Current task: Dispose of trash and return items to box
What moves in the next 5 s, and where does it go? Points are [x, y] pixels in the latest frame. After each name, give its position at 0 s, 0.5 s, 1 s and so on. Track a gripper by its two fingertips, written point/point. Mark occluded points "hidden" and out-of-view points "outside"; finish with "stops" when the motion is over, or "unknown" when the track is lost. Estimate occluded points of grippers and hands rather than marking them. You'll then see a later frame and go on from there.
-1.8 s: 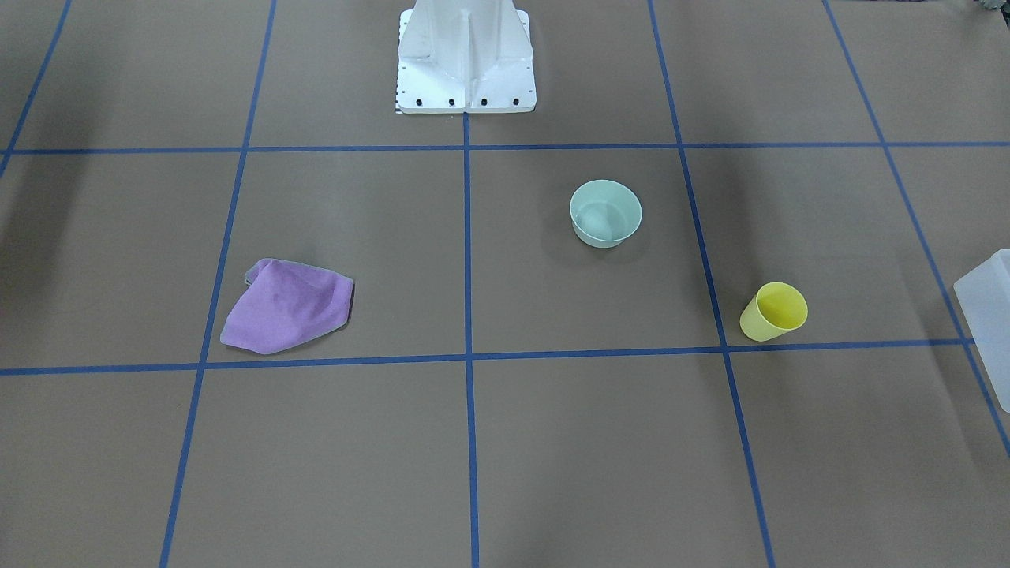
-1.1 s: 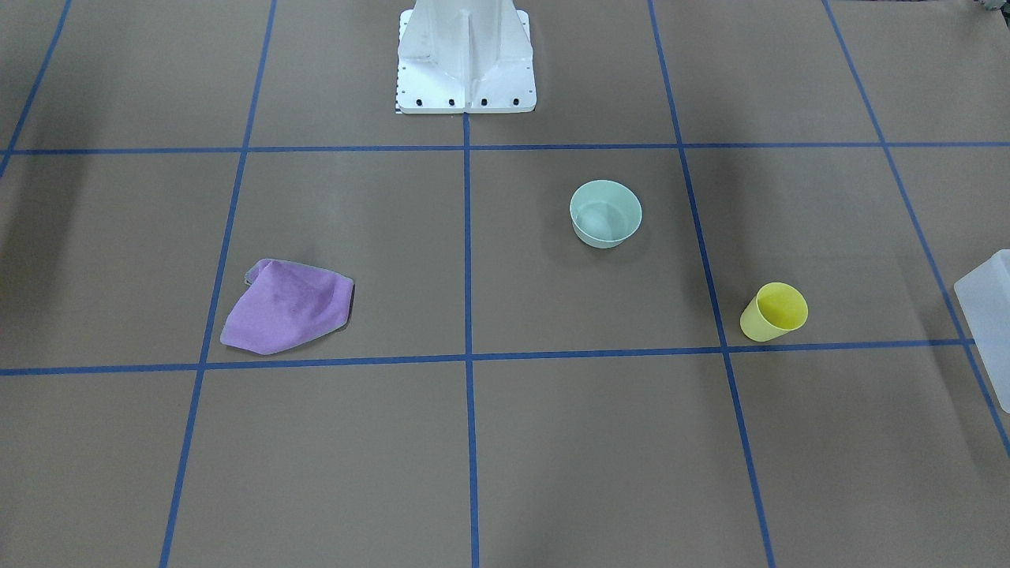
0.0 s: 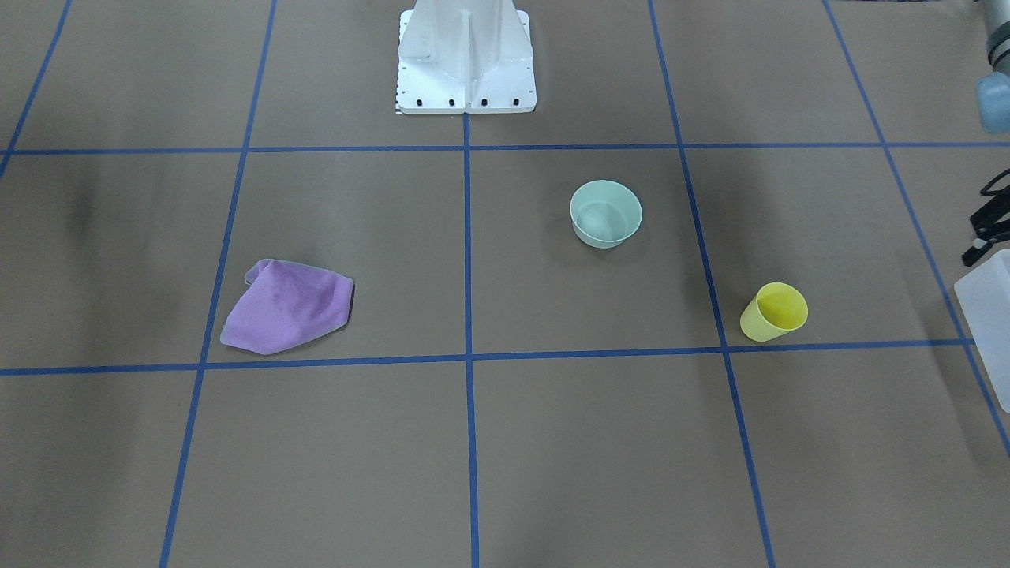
yellow cup: [773, 311] [773, 311] [773, 311] [773, 312] [772, 316] [770, 319] [840, 322] [946, 324] hidden hidden hidden
robot's left gripper: outside/[963, 267] [874, 322]/[816, 306] [814, 333]/[763, 321] [802, 323]/[758, 310] [810, 321]/[769, 308] [800, 327]/[782, 322] [810, 333]/[807, 332] [949, 339]/[947, 339] outside outside outside
robot's right gripper: outside [22, 253]/outside [23, 254]/outside [24, 255]/outside [26, 255]/outside [29, 257]/outside [29, 259]/outside [29, 259]/outside [34, 258]/outside [39, 259]/outside [44, 261]/outside

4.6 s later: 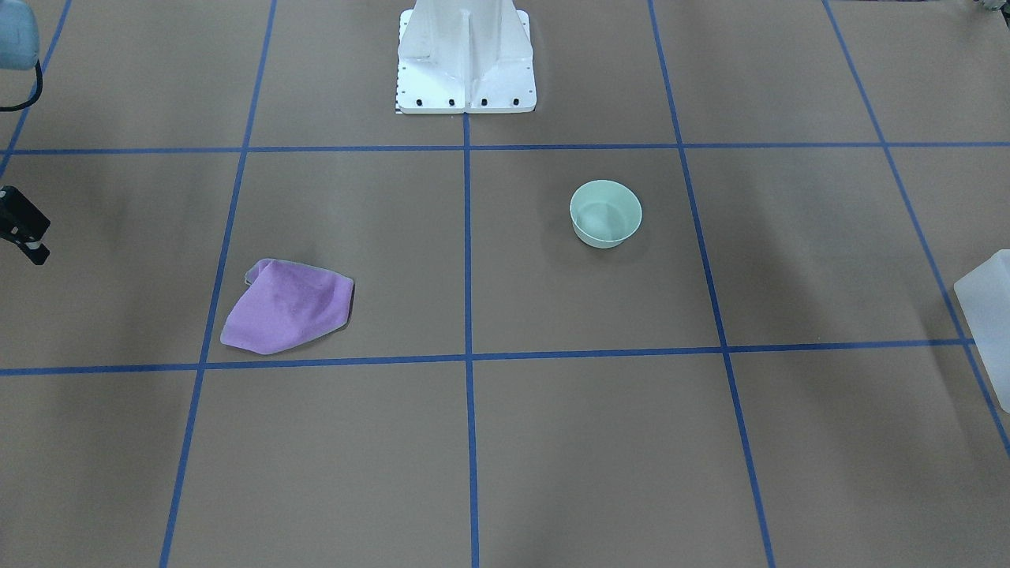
robot's left gripper: outside outside outside outside outside outside [956, 292]/[898, 280] [736, 259]/[684, 249] [666, 236]/[619, 225] [636, 226]/[613, 221] [627, 225]/[626, 225]
robot's right gripper: [40, 260]/outside [45, 262]/outside [48, 264]/outside [52, 267]/outside stops

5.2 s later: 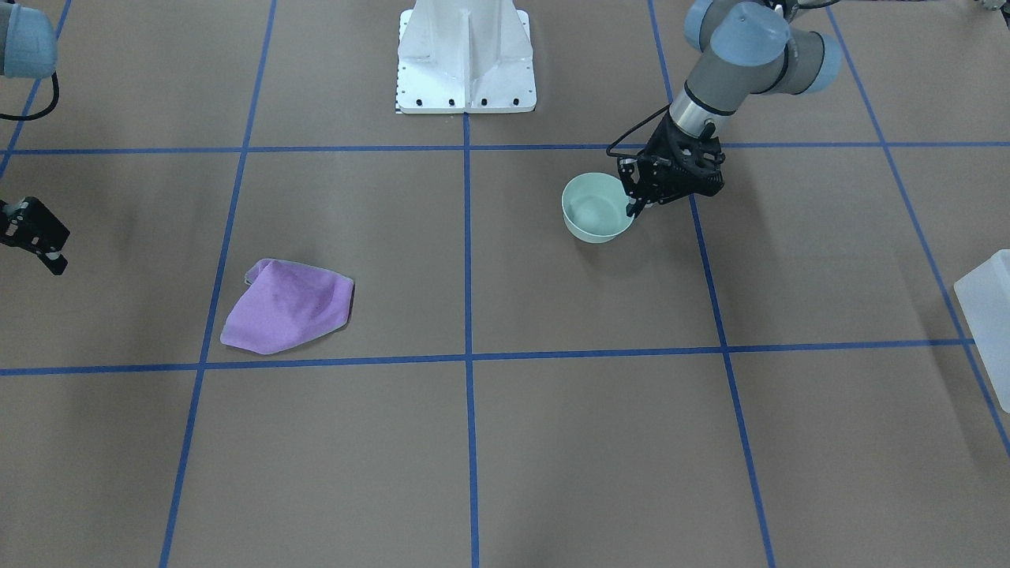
mint green bowl: [598, 207] [781, 261] [963, 316] hidden hidden hidden hidden hidden hidden hidden hidden
robot's left gripper: [633, 217]/[632, 216] [783, 252]/[782, 252] outside outside outside outside outside outside outside outside outside/[1003, 207]
robot's right gripper: [59, 270]/outside [59, 270]/outside [62, 270]/outside [64, 274]/outside [68, 277]/outside [70, 280]/outside [70, 281]/outside [96, 283]/[19, 284] [219, 280]/[154, 272] [274, 268]/[210, 261] [272, 258]/[208, 250]

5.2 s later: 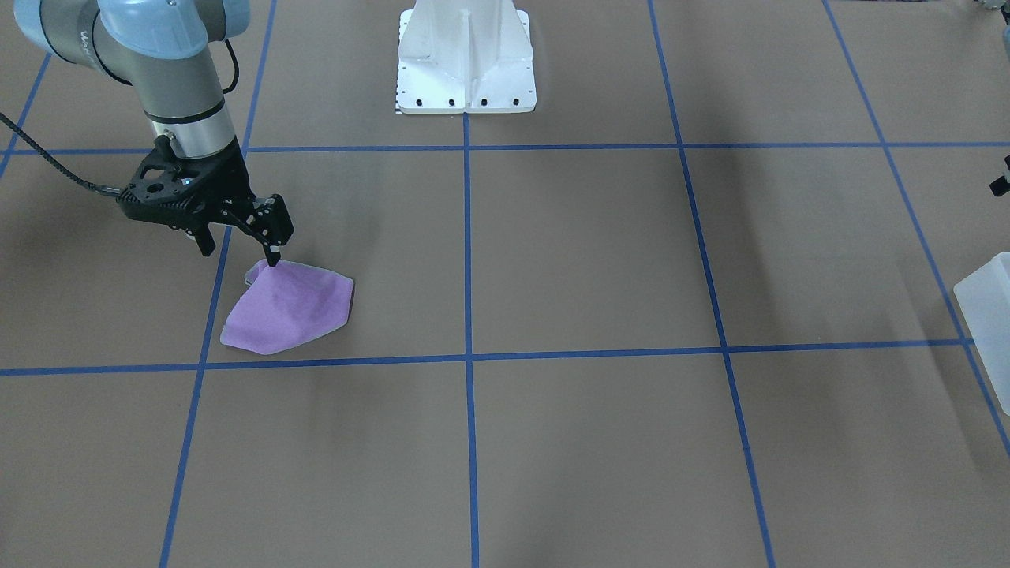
purple cloth: [287, 305] [287, 305] [287, 305] [279, 305] [262, 305] [143, 282] [52, 265] hidden hidden hidden hidden
robot's right gripper: [272, 259]/[211, 251] [292, 259]/[242, 251] [285, 260]/[259, 255] [265, 265]/[264, 265] [238, 264]/[237, 263] [114, 240]/[113, 239] outside outside outside outside outside

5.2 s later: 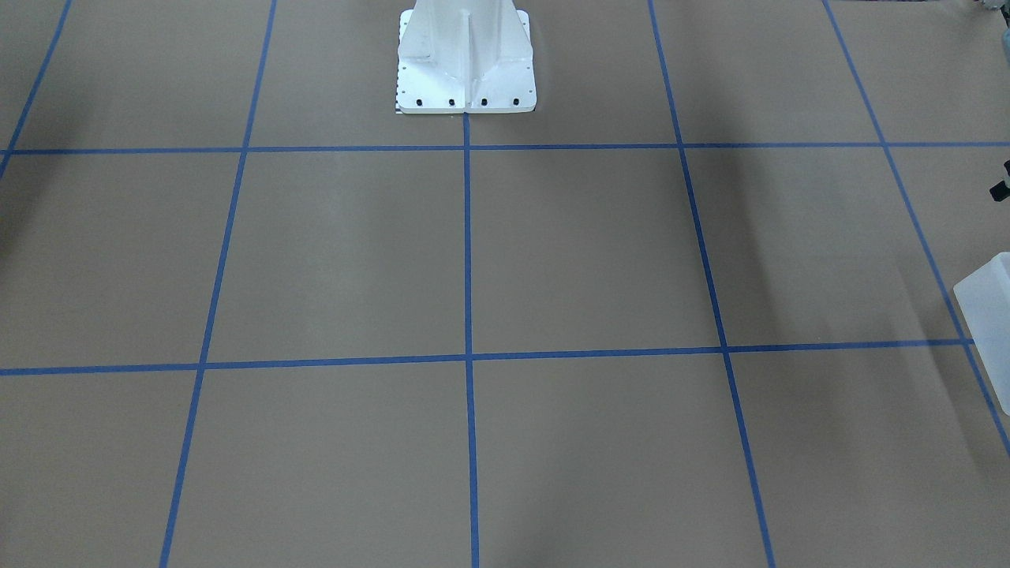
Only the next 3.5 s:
robot's left gripper: outside/[998, 199] outside/[998, 199] outside/[998, 199] outside/[1008, 209] outside outside outside outside

